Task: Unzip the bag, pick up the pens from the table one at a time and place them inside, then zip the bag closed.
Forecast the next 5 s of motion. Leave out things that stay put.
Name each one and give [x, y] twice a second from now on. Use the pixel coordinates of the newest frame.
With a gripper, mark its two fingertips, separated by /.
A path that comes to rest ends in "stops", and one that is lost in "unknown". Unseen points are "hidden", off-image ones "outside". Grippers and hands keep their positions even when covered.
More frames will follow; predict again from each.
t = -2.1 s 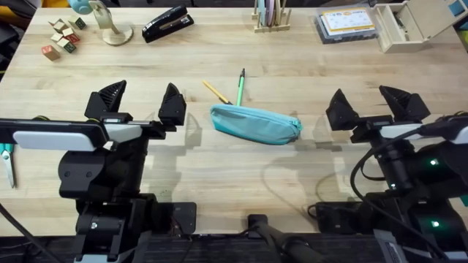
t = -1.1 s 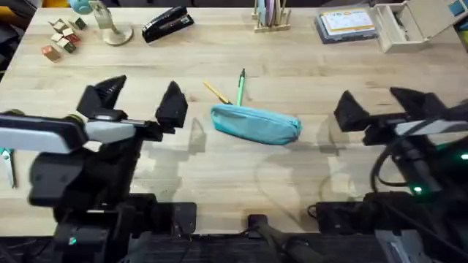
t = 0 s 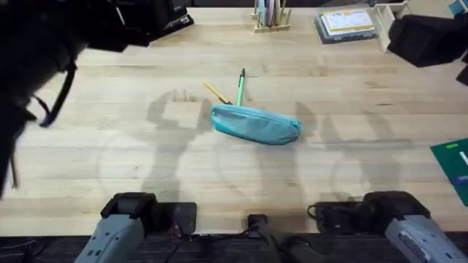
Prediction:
robot's left gripper: outside [162, 31]/[201, 57] [186, 67]/[201, 115] [189, 72]/[198, 119] [209, 81]/[207, 122] [221, 90]/[215, 124] [225, 94]/[221, 124] [225, 97]/[222, 120] [224, 108]/[224, 108] stops
robot's right gripper: [398, 18]/[460, 11] [388, 28]/[445, 20] [381, 38]/[435, 30] [380, 39]/[433, 30] [379, 39]/[432, 30] [379, 38]/[433, 30] [379, 38]/[433, 30] [380, 38]/[433, 30] [374, 51]/[425, 43] [336, 95]/[372, 91] [313, 114]/[342, 116]

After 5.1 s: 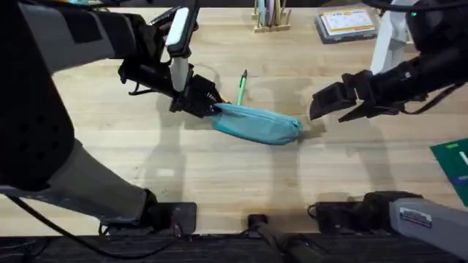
robot's right gripper: [312, 115]/[340, 117] [307, 111]/[331, 111] [296, 125]/[317, 126] [288, 123]/[306, 123] [283, 128]/[295, 127] [292, 125]/[295, 126] [301, 109]/[301, 109] [283, 104]/[283, 104] [241, 96]/[241, 96] [211, 93]/[211, 93] [213, 90]/[224, 86]

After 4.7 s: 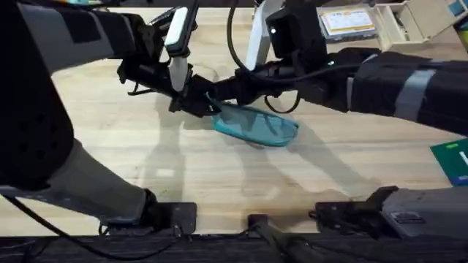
robot's left gripper: [223, 108]/[223, 108] [224, 107]/[224, 107] [225, 99]/[223, 113] [226, 90]/[222, 121] [206, 76]/[204, 113] [190, 73]/[192, 113] stops
robot's right gripper: [210, 92]/[210, 92] [218, 83]/[243, 75] [241, 102]/[266, 85] [246, 111]/[272, 94] [257, 110]/[283, 88] [259, 115]/[282, 89] [271, 100]/[271, 100] [264, 104]/[264, 104] [260, 115]/[260, 115] [254, 116]/[254, 116] [249, 133]/[256, 111]

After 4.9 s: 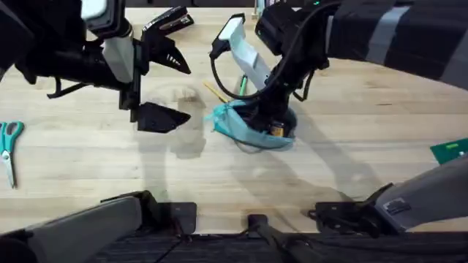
green pen: [243, 89] [243, 89] [243, 89] [243, 89] [243, 89] [243, 89] [243, 89] [243, 89] [243, 89] [243, 87] [260, 67]
robot's right gripper: [251, 127]/[255, 116] [249, 136]/[258, 111] [245, 115]/[258, 88] [222, 58]/[251, 37] [229, 24]/[270, 30] [230, 30]/[268, 42] [229, 56]/[262, 61] [230, 72]/[261, 76] [232, 79]/[258, 82] [245, 82]/[246, 82] [268, 65]/[268, 65]

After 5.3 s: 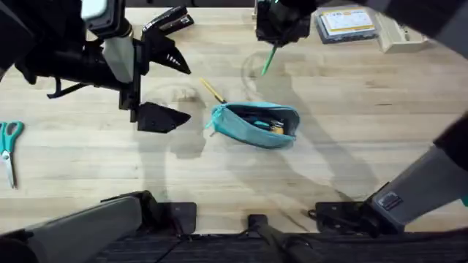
green pen: [272, 53] [304, 17] [314, 22] [317, 50] hidden hidden hidden hidden [263, 134] stops
robot's left gripper: [190, 73]/[192, 114] [190, 73]/[192, 114] [190, 73]/[192, 114] [190, 73]/[192, 114] [190, 73]/[192, 114] [190, 73]/[192, 114] [190, 73]/[192, 114] [190, 73]/[192, 114] [189, 67]/[192, 108] [189, 60]/[190, 100] [200, 63]/[200, 97]
robot's right gripper: [278, 39]/[278, 39] outside [319, 1]/[319, 1] [303, 55]/[304, 54] [271, 112]/[271, 112] [256, 118]/[256, 118] [252, 132]/[252, 120] [255, 143]/[256, 106] [261, 132]/[271, 88] [266, 116]/[296, 70] [257, 112]/[286, 68]

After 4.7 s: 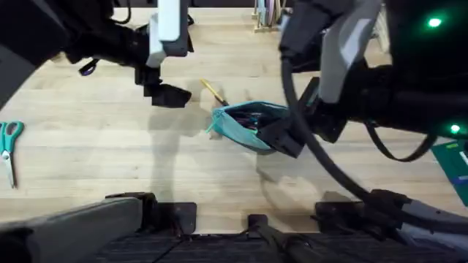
yellow pen: [215, 93] [215, 93] [215, 93] [215, 93] [215, 93] [216, 93] [215, 92] [207, 85] [199, 78] [198, 65] [230, 75]
robot's left gripper: [194, 53]/[194, 92] [209, 67]/[207, 98] [221, 77]/[218, 103] [221, 83]/[220, 107] [220, 83]/[219, 107] [220, 83]/[219, 104] [218, 93]/[218, 93] [205, 92]/[205, 92] [197, 77]/[197, 77] [189, 62]/[189, 62] [232, 71]/[232, 71]
robot's right gripper: [260, 114]/[289, 69] [257, 112]/[286, 68] [257, 112]/[286, 68] [257, 112]/[286, 68] [257, 112]/[286, 68] [259, 110]/[289, 66] [259, 110]/[289, 66] [261, 107]/[292, 64] [262, 107]/[293, 63] [279, 102]/[318, 56] [332, 120]/[377, 69]

